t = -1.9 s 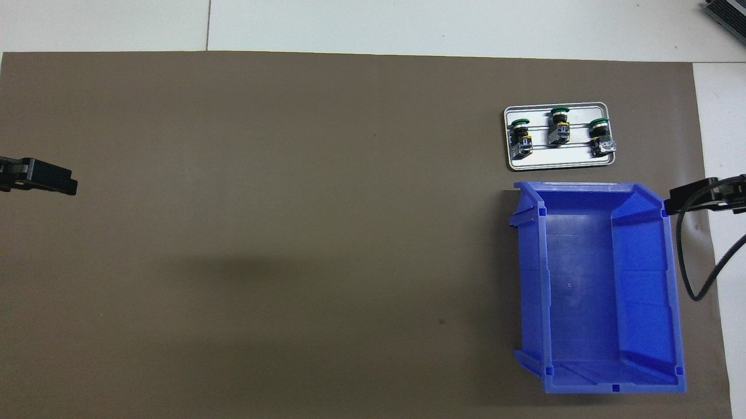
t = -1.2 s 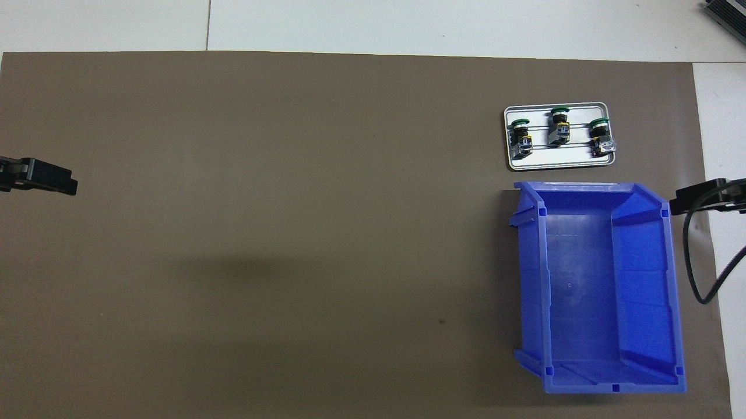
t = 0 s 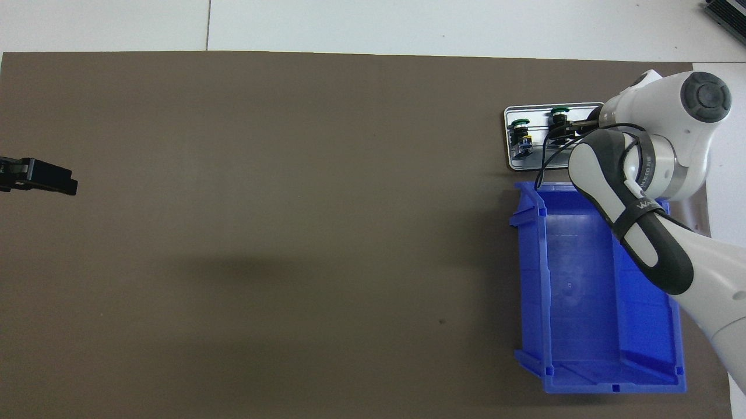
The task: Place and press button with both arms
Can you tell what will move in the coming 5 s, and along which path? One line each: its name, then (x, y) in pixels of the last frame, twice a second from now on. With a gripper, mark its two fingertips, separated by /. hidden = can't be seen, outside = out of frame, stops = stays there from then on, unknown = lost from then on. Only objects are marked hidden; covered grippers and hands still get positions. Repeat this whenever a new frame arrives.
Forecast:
green push button: (559, 127) (559, 127) (559, 127) (568, 117) (563, 107) (470, 131) hidden hidden hidden (308, 223) (308, 224)
robot's left gripper: (69, 187)/(7, 184) (69, 187)/(7, 184) (69, 187)/(7, 184) (69, 187)/(7, 184) (69, 187)/(7, 184) (69, 187)/(7, 184) (69, 187)/(7, 184) (69, 187)/(7, 184) (70, 187)/(8, 184) (78, 190)/(17, 184) (126, 217)/(78, 193)
robot's right gripper: (594, 135)/(554, 136) (577, 127)/(540, 128) (568, 130)/(555, 130) (596, 106)/(581, 102) (562, 114)/(551, 102) (453, 154)/(449, 138) (366, 199)/(364, 184) (320, 216)/(319, 202) (308, 232)/(307, 218) (310, 236)/(306, 209) (330, 204)/(315, 159)

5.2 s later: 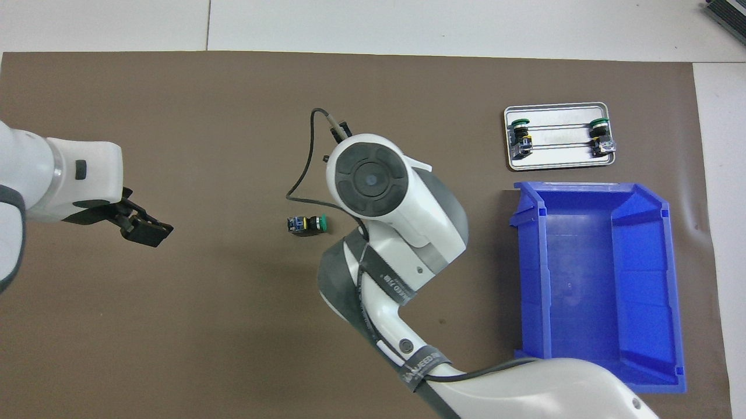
robot's left gripper: (151, 225)/(109, 195) (236, 238)/(209, 199) (283, 233)/(262, 193) (308, 235)/(292, 196) (318, 243)/(303, 206) (319, 239)/(304, 203) (322, 238)/(307, 203) (329, 242)/(315, 206) (333, 247)/(321, 210) stops
robot's right gripper: (366, 188)/(344, 145) (512, 160)/(471, 129) (654, 160)/(600, 142) (720, 183)/(657, 170) (736, 200)/(668, 189) (730, 206)/(662, 200) (708, 206)/(641, 204) (723, 211)/(656, 207) stops

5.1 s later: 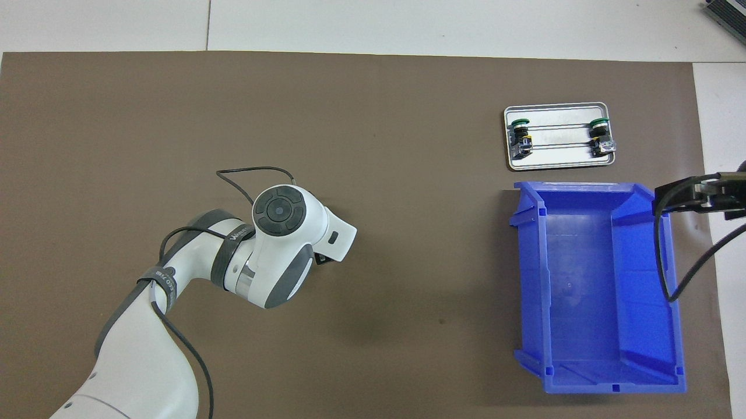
green push button: hidden hidden hidden hidden (235, 184) (231, 190) (227, 195) (223, 201) (243, 203) (262, 204) (262, 214)
robot's left gripper: (328, 247)/(317, 214) (325, 240)/(318, 217) (321, 232)/(316, 216) (309, 214)/(302, 198) (265, 189)/(256, 173) (224, 180)/(217, 166) (215, 192)/(210, 179) (229, 205)/(223, 192) (257, 208)/(250, 194) (271, 203)/(263, 190) (274, 225)/(268, 210)
robot's right gripper: (726, 212)/(658, 208) (726, 212)/(658, 208) (727, 212)/(660, 208) (719, 214)/(653, 207) (718, 214)/(651, 207) (712, 213)/(645, 207) stops

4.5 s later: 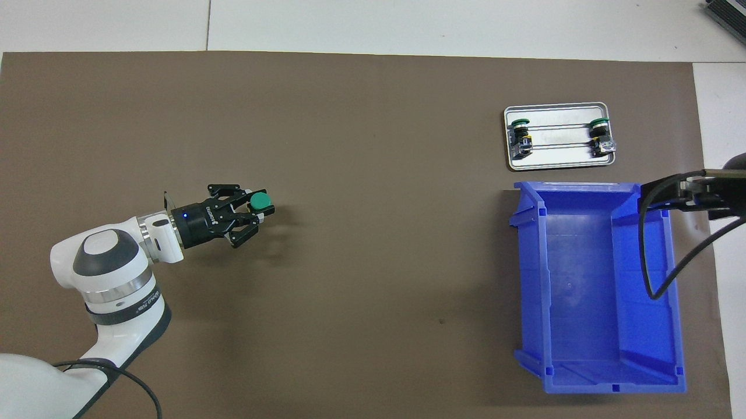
green push button: (262, 204) (262, 213) (262, 222) (283, 224) (300, 218) (303, 221) (306, 231) (309, 242) (309, 239) (308, 229) (308, 229)
robot's left gripper: (270, 201)/(262, 188) (275, 224)/(269, 209) (263, 231)/(259, 214) (294, 228)/(290, 211) (310, 218)/(306, 200) (312, 227)/(307, 210) (316, 239)/(312, 222) (318, 247)/(315, 230) (319, 244)/(315, 226) (317, 250)/(310, 217) (314, 250)/(306, 214)

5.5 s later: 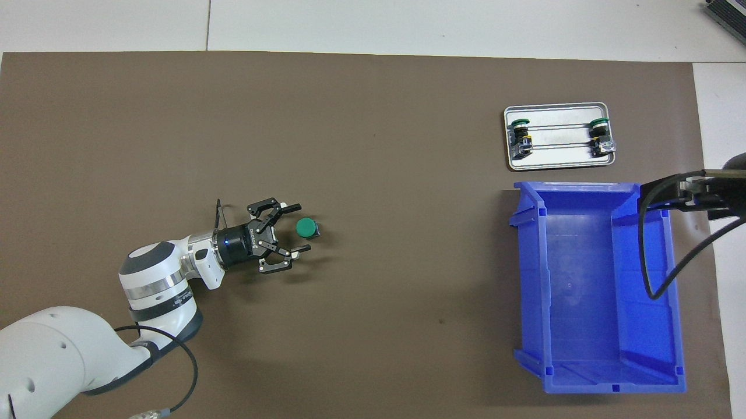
robot's left gripper: (308, 243)/(299, 205) (285, 226)/(275, 190) (257, 189)/(256, 156) (237, 175)/(240, 147) (252, 172)/(241, 150) (322, 186)/(289, 168) (330, 209)/(301, 196) (306, 227)/(305, 226) (308, 231)/(307, 231) stops

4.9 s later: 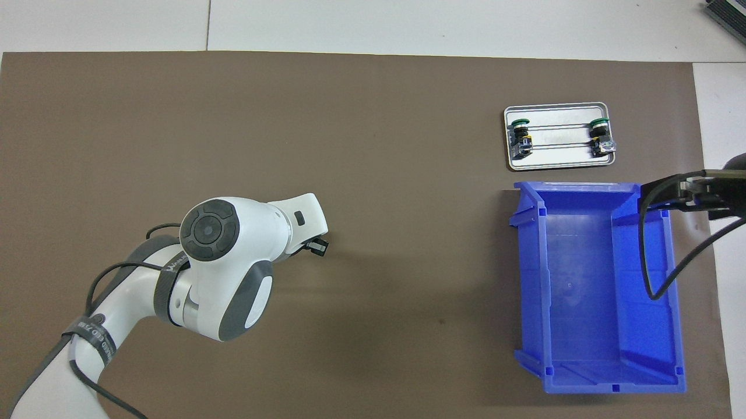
robot's left gripper: (310, 234)/(310, 234) (310, 232)/(308, 232) (294, 208)/(286, 206) (205, 182)/(174, 175) (136, 166)/(96, 158) (112, 161)/(63, 153) (111, 165)/(59, 157) (113, 179)/(54, 174) (108, 181)/(49, 179) stops
robot's right gripper: (710, 212)/(643, 206) (710, 212)/(643, 206) (710, 212)/(643, 206) (710, 212)/(643, 206) (709, 212)/(643, 206) (683, 203)/(618, 201) (460, 204)/(406, 206) (338, 228)/(290, 235) (332, 221)/(290, 232) (318, 226)/(300, 231) (327, 202)/(310, 206)

